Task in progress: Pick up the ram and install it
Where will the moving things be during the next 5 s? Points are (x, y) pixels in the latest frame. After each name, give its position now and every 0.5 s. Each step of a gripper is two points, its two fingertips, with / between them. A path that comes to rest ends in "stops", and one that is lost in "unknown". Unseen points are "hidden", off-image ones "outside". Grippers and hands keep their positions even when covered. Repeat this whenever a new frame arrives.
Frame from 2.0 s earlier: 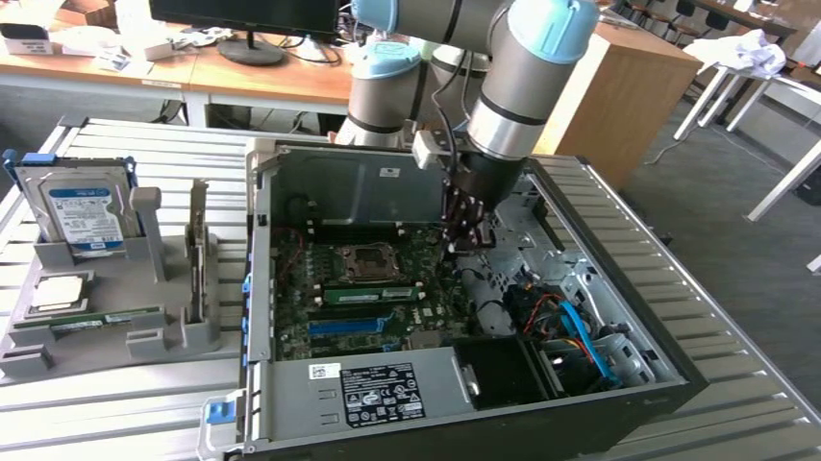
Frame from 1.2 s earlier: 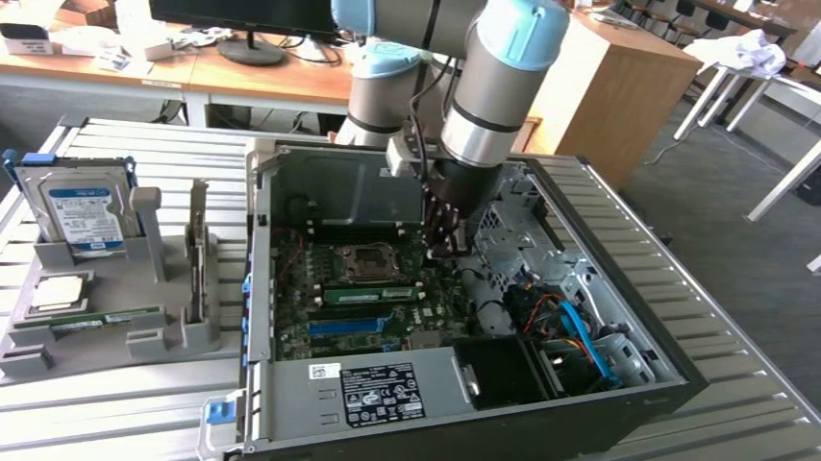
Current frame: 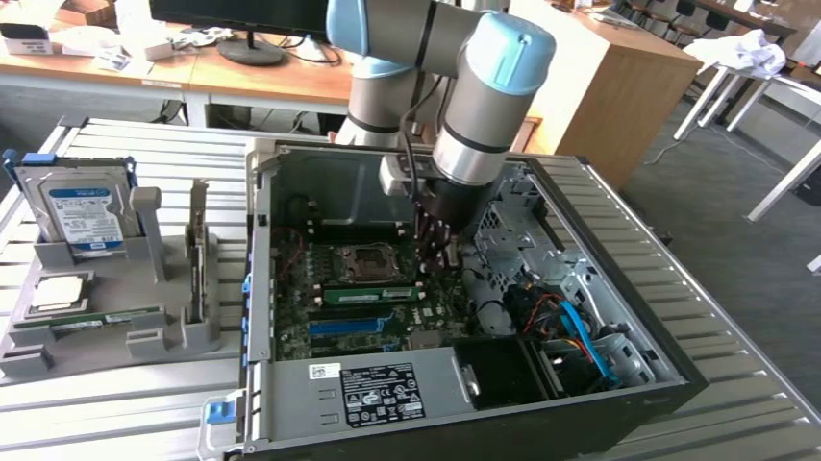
gripper: (420, 279)/(420, 279) (419, 284)/(419, 284) (417, 288)/(417, 288) (416, 293)/(416, 293) (416, 293)/(416, 293) (418, 284)/(419, 284) (406, 284)/(406, 284) (391, 284)/(391, 285) (376, 285)/(376, 285) (360, 286)/(360, 286) (348, 286)/(348, 286)

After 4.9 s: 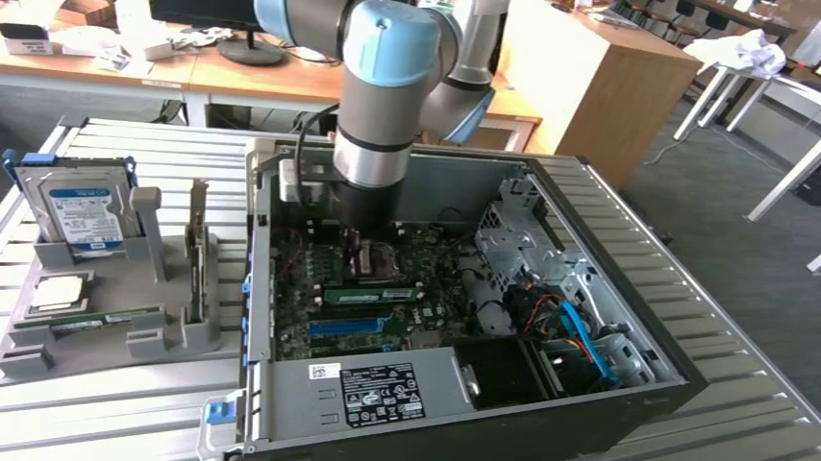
gripper: (349, 286)/(349, 286) (343, 287)/(343, 287) (339, 288)/(339, 288) (339, 291)/(339, 291) (338, 294)/(338, 294) (337, 297)/(337, 297) (339, 292)/(339, 292) (341, 285)/(341, 285) (352, 283)/(352, 283) (369, 283)/(369, 283) (384, 282)/(384, 282)

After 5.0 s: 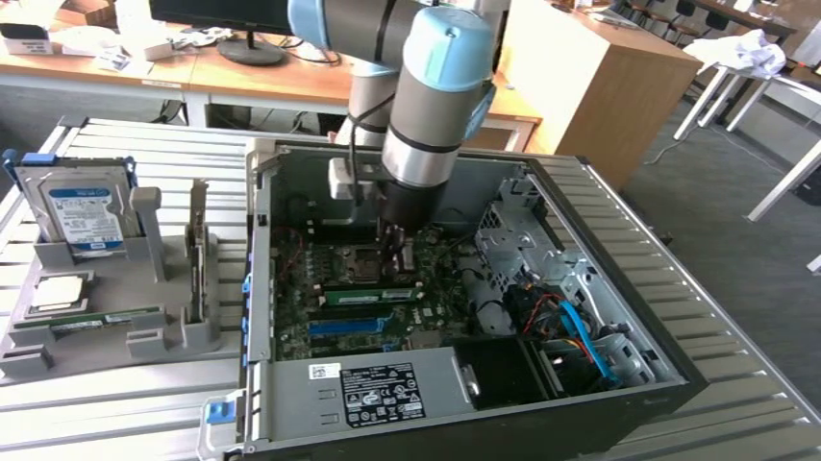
gripper: (384, 282)/(384, 282) (399, 282)/(399, 282) (411, 281)/(411, 281) (418, 279)/(418, 279) (425, 276)/(425, 276) (431, 273)/(431, 273) (435, 264)/(435, 264) (440, 257)/(440, 257) (445, 251)/(445, 251) (448, 244)/(448, 244) (449, 242)/(449, 242)

